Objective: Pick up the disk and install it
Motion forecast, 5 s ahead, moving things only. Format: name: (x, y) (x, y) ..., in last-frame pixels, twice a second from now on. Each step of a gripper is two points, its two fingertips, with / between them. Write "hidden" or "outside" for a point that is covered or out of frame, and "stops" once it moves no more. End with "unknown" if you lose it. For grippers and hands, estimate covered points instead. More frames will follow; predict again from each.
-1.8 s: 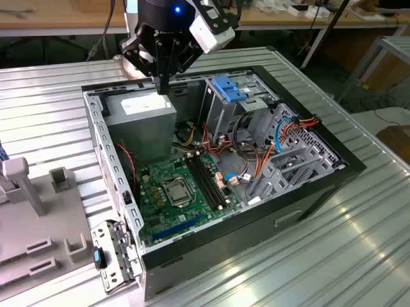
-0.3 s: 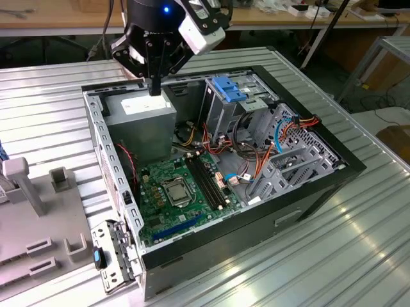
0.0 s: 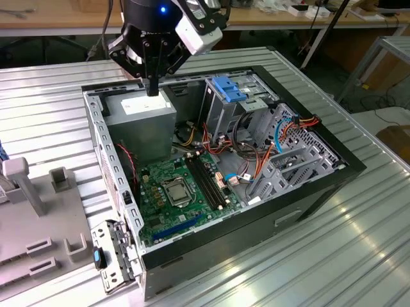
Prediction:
gripper: (155, 94)/(155, 94) (152, 94)/(152, 94) (150, 95)/(149, 95) (147, 95)/(146, 95) (144, 96)/(144, 96) (141, 96)/(141, 96) (139, 97)/(138, 97) (136, 97)/(135, 97) (132, 98)/(132, 98) (128, 98)/(128, 98) (126, 99)/(125, 99)

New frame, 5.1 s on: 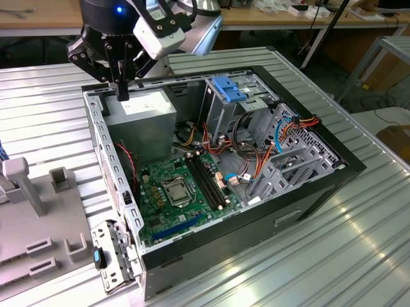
gripper: (125, 99)/(125, 99) (121, 100)/(121, 100) (118, 100)/(118, 100) (115, 101)/(115, 101) (111, 101)/(111, 101) (107, 102)/(106, 102) (100, 101)/(100, 101) (89, 98)/(89, 98) (80, 93)/(80, 93) (72, 94)/(71, 94) (68, 94)/(68, 94)

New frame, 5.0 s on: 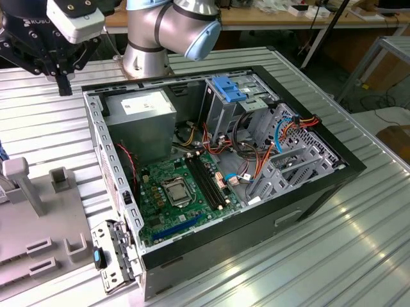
gripper: (68, 94)/(68, 94) (58, 96)/(57, 96) (44, 98)/(44, 98) (30, 100)/(30, 100) (16, 102)/(15, 102) (4, 104)/(3, 104) outside outside outside outside outside

